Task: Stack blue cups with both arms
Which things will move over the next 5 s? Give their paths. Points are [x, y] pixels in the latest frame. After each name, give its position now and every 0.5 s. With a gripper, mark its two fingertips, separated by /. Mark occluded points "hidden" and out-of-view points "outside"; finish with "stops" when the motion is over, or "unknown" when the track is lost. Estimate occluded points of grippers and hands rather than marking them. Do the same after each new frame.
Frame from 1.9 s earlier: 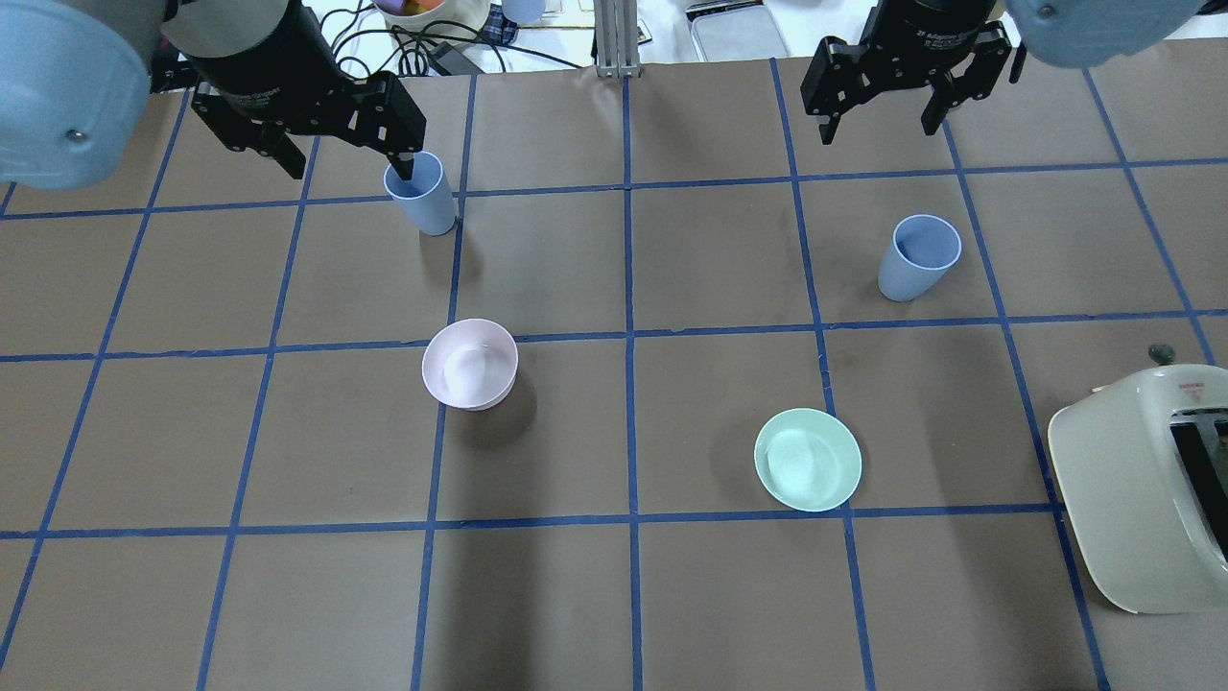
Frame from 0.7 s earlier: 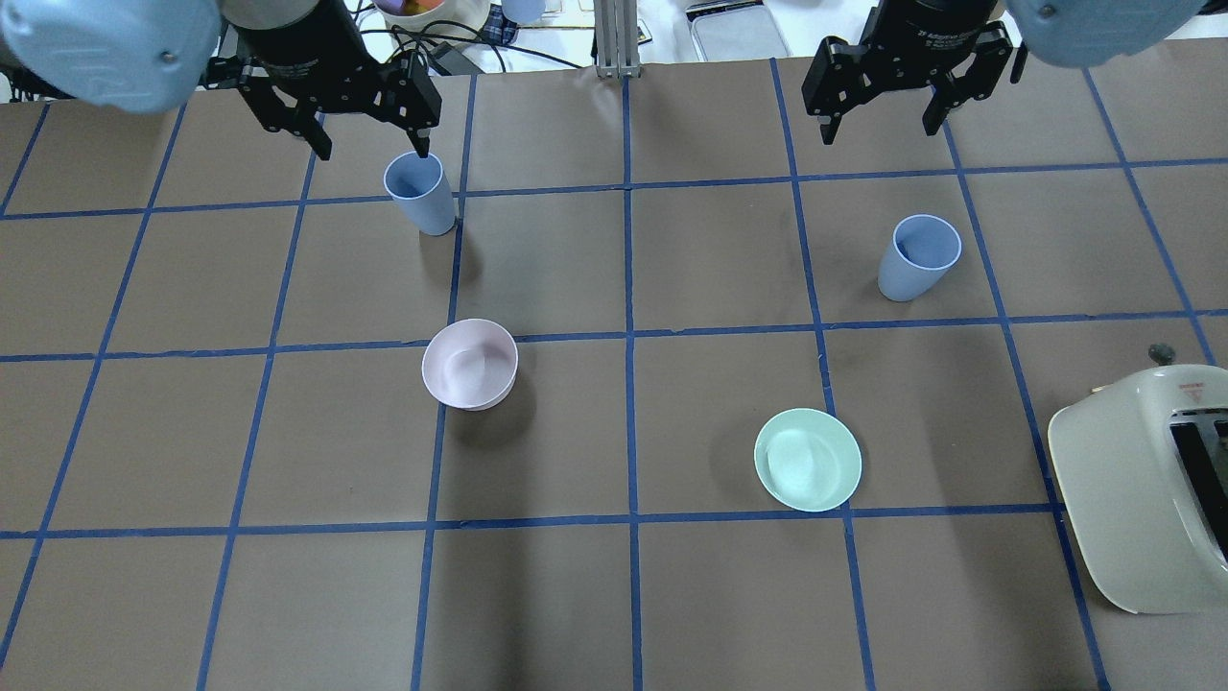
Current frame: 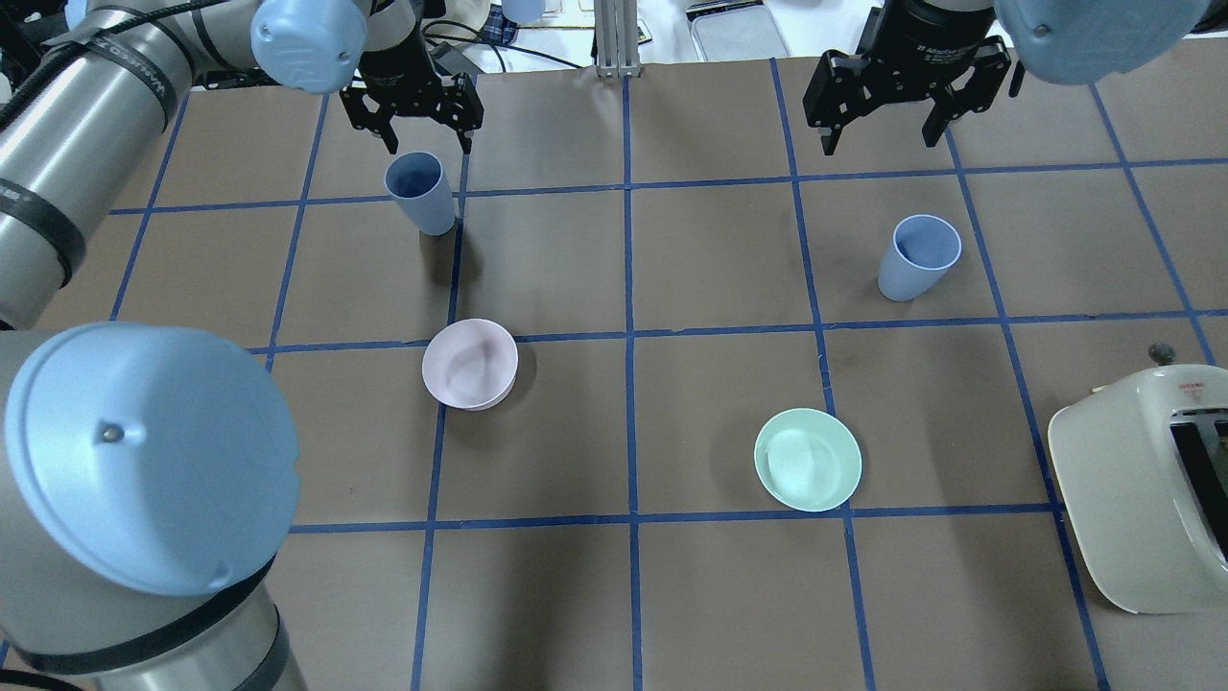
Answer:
blue cup: [420, 192] [420, 192] [421, 193] [464, 193] [545, 222] [600, 276] [625, 299] stops
robot's left gripper: [398, 148]/[465, 147] [411, 174]/[472, 174] [438, 185]/[451, 185] [466, 168]/[469, 168] [578, 196]/[581, 196] [633, 261]/[636, 261] [642, 278]/[653, 274] [583, 230]/[636, 210] [413, 147]/[497, 120] [308, 107]/[407, 91] [288, 117]/[388, 105]
robot's right gripper: [830, 147]/[922, 140] [830, 147]/[923, 140] [829, 148]/[922, 141] [830, 148]/[922, 141] [830, 148]/[923, 141] [833, 148]/[926, 140] [836, 147]/[928, 140] [837, 147]/[930, 140] [877, 156]/[964, 153] [927, 181]/[1003, 182] [919, 229]/[992, 232]

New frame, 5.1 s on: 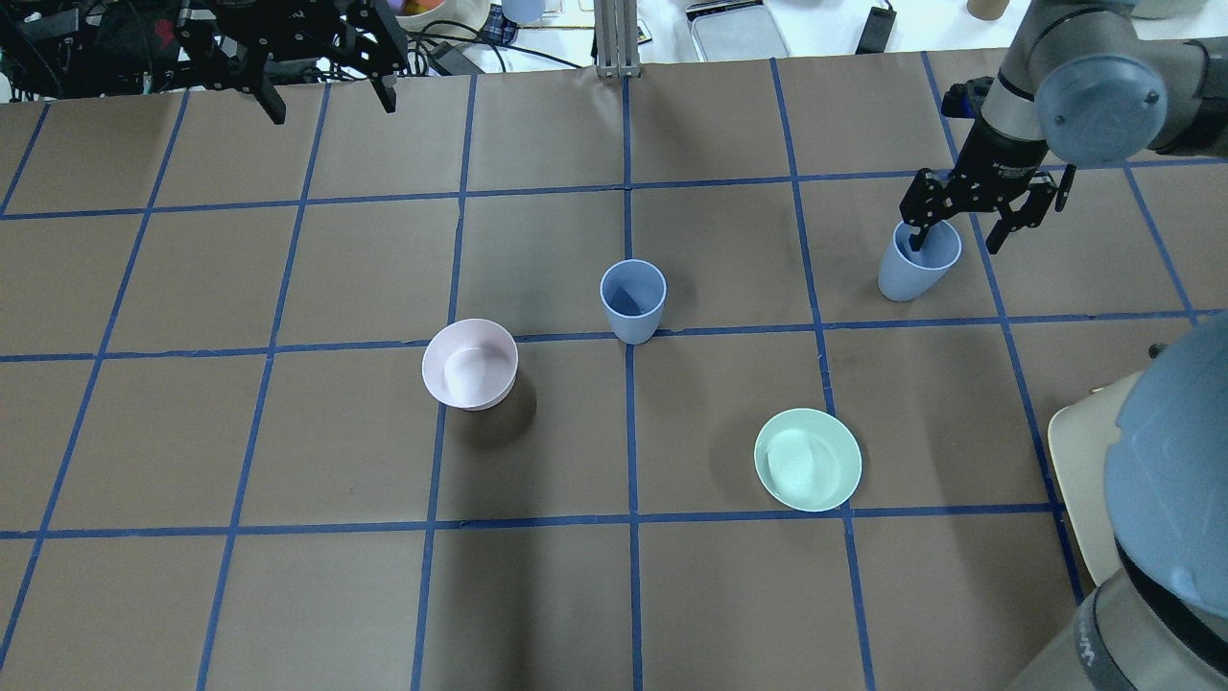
blue cup: [919, 257] [918, 256] [904, 250] [791, 224] [683, 220] [630, 245] [626, 252] [628, 264] [631, 275] stops
robot's right gripper: [917, 242]/[988, 245] [918, 261]/[969, 263] [939, 251]/[943, 251] [859, 223]/[864, 224] [713, 230]/[717, 231] [663, 259]/[667, 260] [658, 259]/[663, 260] [657, 269]/[661, 270] [657, 255]/[670, 258] [715, 167]/[791, 173] [827, 158]/[919, 141]

